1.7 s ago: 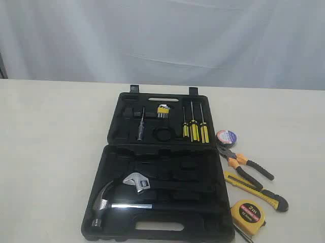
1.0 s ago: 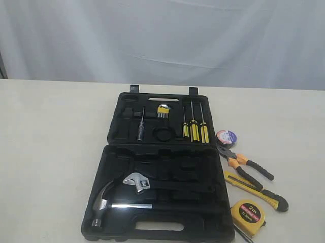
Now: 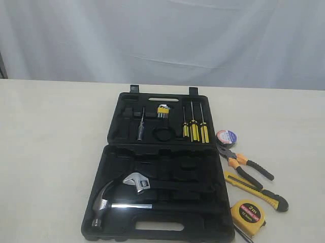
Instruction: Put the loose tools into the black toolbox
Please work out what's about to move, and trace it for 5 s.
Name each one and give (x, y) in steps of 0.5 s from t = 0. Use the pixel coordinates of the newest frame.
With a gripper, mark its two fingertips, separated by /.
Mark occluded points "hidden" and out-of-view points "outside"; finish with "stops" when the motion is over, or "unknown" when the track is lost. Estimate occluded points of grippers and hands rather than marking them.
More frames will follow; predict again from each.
robot's right gripper: outside outside outside outside outside (289, 71)/(289, 71) (283, 84)/(283, 84) (266, 83)/(301, 84) (284, 86)/(313, 88) (275, 89)/(303, 93) (273, 91)/(300, 94)

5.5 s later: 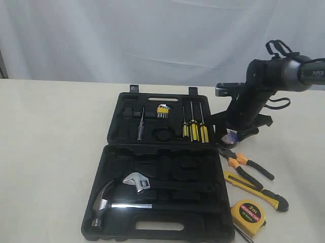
roll of electrical tape: (229, 139) (233, 125) (199, 112) (170, 121) (165, 131) (164, 130) (164, 131) stops
robot's right gripper: (275, 91)/(299, 93) (280, 82)/(305, 85) (250, 48)/(275, 48) (211, 71)/(233, 68) (206, 73)/(227, 71) (206, 74)/(227, 71) (205, 76)/(226, 74) (206, 79)/(228, 76) (202, 80)/(229, 78) (226, 57)/(228, 57) (226, 64)/(226, 64)

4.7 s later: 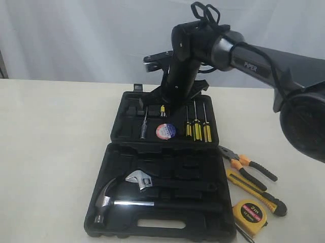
robot's right gripper: (227, 57)/(227, 57) (225, 77)/(225, 77) (225, 75)/(225, 75) (219, 73)/(219, 73) (218, 72)/(218, 72) (226, 73)/(226, 73) (224, 73)/(224, 73) (222, 79)/(222, 79) (236, 32)/(236, 32) (277, 44)/(277, 44) (323, 88)/(323, 88)

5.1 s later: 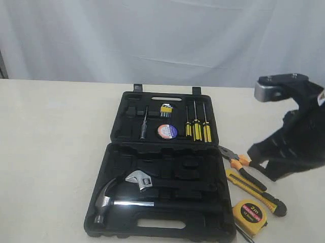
yellow tape measure: (250, 217) (250, 217) (250, 217) (250, 217) (249, 218) (250, 219) (250, 190) (251, 162) (209, 138) (153, 136) (135, 148)
robot's right gripper: outside (321, 139)/(321, 139) (301, 141)/outside (291, 153)/(323, 142) (284, 164)/(312, 152) (282, 167)/(309, 156) (283, 165)/(306, 155) (294, 130)/(320, 119) (257, 75)/(282, 61) (194, 75)/(209, 58) (182, 90)/(193, 73)

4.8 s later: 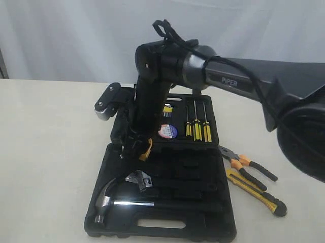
yellow tape measure: (137, 147) (131, 149) (124, 151) (120, 153) (120, 154) (120, 156) stops
robot's right gripper: (184, 90)/(197, 73) (180, 93)/(190, 75) (175, 90)/(184, 72) (172, 96)/(180, 78) (173, 100)/(180, 82) (170, 100)/(178, 82) (167, 103)/(176, 83) (168, 107)/(177, 86) (165, 73)/(166, 72) (167, 95)/(167, 95) (170, 101)/(170, 101)

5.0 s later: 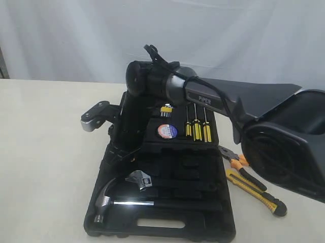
robot's right gripper: (170, 101)/(170, 101) (165, 101)/(165, 101) (168, 81)/(168, 81) (170, 90)/(171, 90) (168, 94)/(168, 94) (182, 80)/(182, 80) (180, 82)/(180, 81) (185, 71)/(185, 70) (224, 39)/(224, 39) (290, 60)/(290, 60) (301, 111)/(301, 111)

